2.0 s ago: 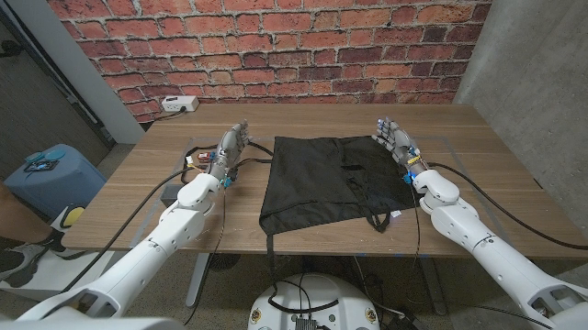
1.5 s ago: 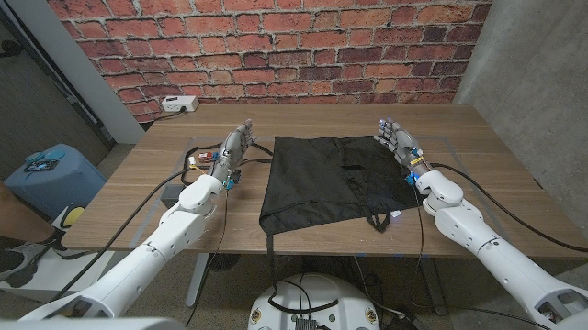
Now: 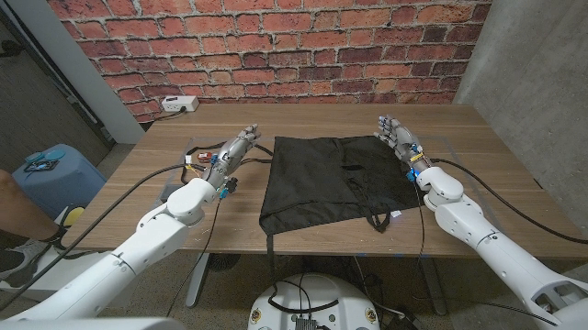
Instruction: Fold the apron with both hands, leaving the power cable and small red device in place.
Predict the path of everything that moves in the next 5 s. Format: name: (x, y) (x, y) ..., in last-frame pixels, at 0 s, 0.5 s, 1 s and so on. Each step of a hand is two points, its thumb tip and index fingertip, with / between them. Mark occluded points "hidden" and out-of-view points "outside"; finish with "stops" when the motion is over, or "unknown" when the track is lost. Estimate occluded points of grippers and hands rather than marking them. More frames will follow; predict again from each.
left hand: (260, 135)/(256, 125) (266, 139)/(262, 127) (272, 143)/(268, 130) (274, 150)/(272, 134) (276, 160)/(275, 142) (277, 169)/(278, 149) (278, 177)/(281, 157) (279, 182)/(283, 164) (279, 188)/(285, 171) (281, 193)/(288, 178) (284, 198)/(291, 185)
right hand: (374, 134)/(380, 118) (374, 132)/(381, 116) (375, 130)/(382, 114) (377, 131)/(384, 114) (379, 131)/(386, 114) (382, 130)/(388, 114) stops

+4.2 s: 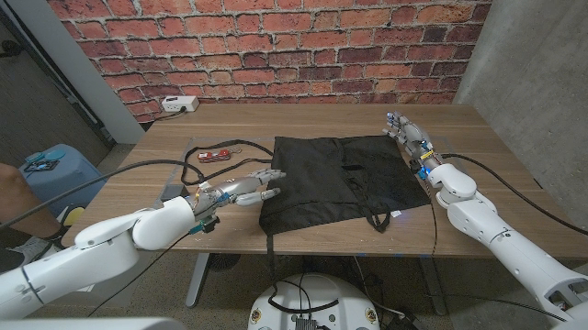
left hand: (279, 191)/(286, 174) (282, 195)/(289, 181) (285, 200)/(292, 188) (286, 204)/(293, 193) (286, 207)/(293, 196) (286, 209)/(294, 198) (287, 210)/(294, 201) (287, 212)/(293, 203) stops
right hand: (383, 130)/(389, 114) (384, 130)/(389, 113) (385, 129)/(390, 113) (387, 129)/(390, 112) (389, 129)/(390, 113) (393, 130)/(391, 114) (396, 132)/(392, 115) (403, 131)/(392, 117) (406, 130)/(392, 120) (406, 130)/(392, 123) (405, 132)/(391, 127)

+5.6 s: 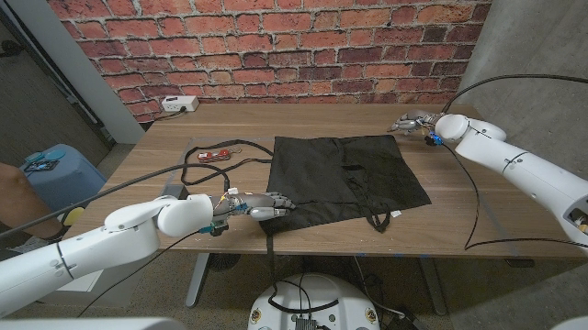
right hand: (401, 132)/(389, 130) (396, 135)/(389, 134) (393, 137)/(387, 136) (390, 139)/(386, 138) (388, 139)/(385, 138) (387, 140)/(384, 138) (386, 140)/(384, 138) (385, 140)/(384, 138) (383, 136)/(382, 134) (380, 133)/(379, 131) (377, 131)/(376, 129)

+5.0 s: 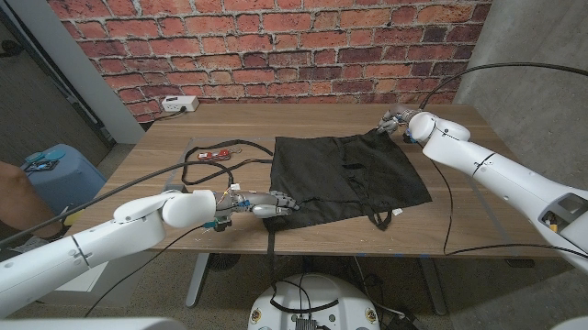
right hand: (377, 131)/(376, 129) (373, 129)/(372, 127) (369, 126)/(368, 124) (364, 124)/(363, 122) (358, 122)/(357, 119) (352, 119)/(352, 116) (347, 116)/(346, 113) (343, 116)/(342, 112) (337, 116)/(336, 112) (331, 116)/(330, 112) (328, 116)/(327, 111)

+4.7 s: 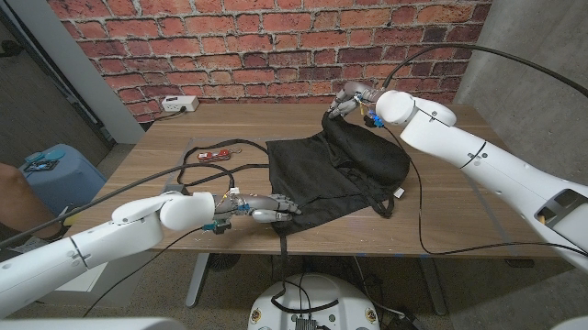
black apron: (335, 173) (334, 172) (333, 173) (333, 174) (332, 175) (331, 178) (329, 180) (327, 181) stops
right hand: (329, 116)/(328, 112) (327, 115)/(326, 111) (326, 119)/(325, 114) (325, 122)/(323, 117) (322, 126)/(320, 122) (316, 134)/(315, 129) (313, 142)/(311, 137) (309, 147)/(307, 142) (305, 151)/(304, 146) (301, 155)/(300, 151) (298, 162)/(297, 157)

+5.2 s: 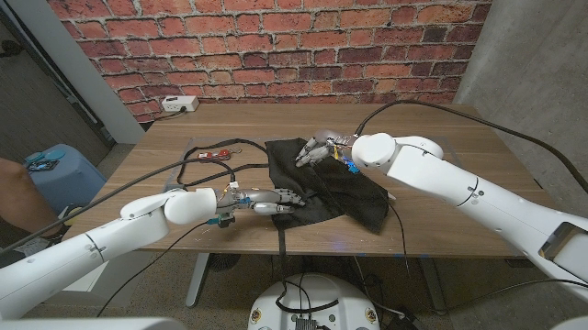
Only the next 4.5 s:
left hand: (293, 209)/(304, 204) (292, 207)/(304, 201) (291, 205)/(302, 199) (291, 202)/(300, 196) (288, 200)/(298, 194) (284, 199)/(295, 192) (282, 196)/(293, 190) (285, 194)/(296, 187) (289, 192)/(300, 184) (293, 190)/(304, 182)
right hand: (297, 165)/(296, 159) (295, 164)/(293, 161) (295, 164)/(290, 160) (297, 165)/(288, 156) (298, 165)/(288, 154) (300, 164)/(290, 151) (302, 162)/(293, 150) (303, 161)/(296, 148) (305, 158)/(299, 145) (307, 153)/(302, 140)

